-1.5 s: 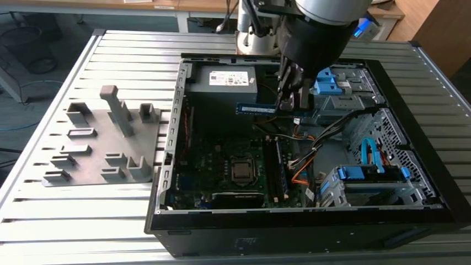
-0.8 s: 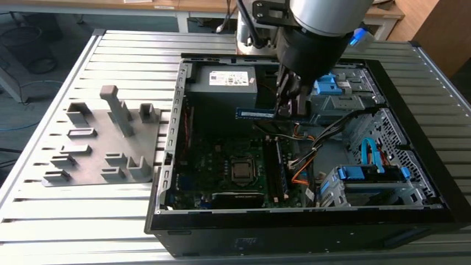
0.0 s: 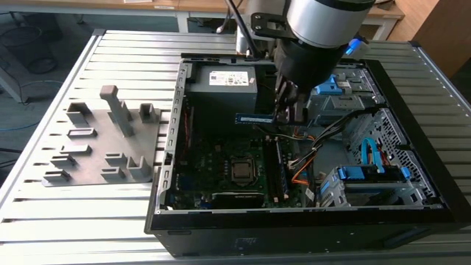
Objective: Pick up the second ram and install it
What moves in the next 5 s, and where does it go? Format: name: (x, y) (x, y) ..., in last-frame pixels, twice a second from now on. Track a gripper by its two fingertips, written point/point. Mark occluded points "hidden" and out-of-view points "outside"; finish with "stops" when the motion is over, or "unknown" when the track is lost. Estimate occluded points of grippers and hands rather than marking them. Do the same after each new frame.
blue RAM stick: (272, 120) (271, 123) (271, 125) (270, 128) (269, 130) (269, 132) (268, 135) (268, 137) (267, 140) (266, 142) (265, 144)
gripper: (277, 120)/(277, 122) (276, 123)/(276, 125) (275, 125)/(276, 127) (275, 128)/(275, 129) (274, 130)/(274, 132) (273, 132)/(273, 134) (273, 135)/(273, 136) (272, 137)/(272, 138) (272, 139)/(272, 141) (271, 141)/(271, 143) (270, 144)/(270, 146)

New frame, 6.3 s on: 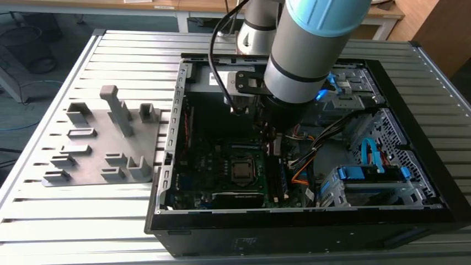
gripper: (264, 147)/(264, 149) (262, 147)/(263, 149) (262, 147)/(262, 149) (262, 147)/(262, 149) (263, 147)/(263, 149) (263, 147)/(263, 149) (264, 148)/(264, 149) (264, 150)/(264, 152) stops

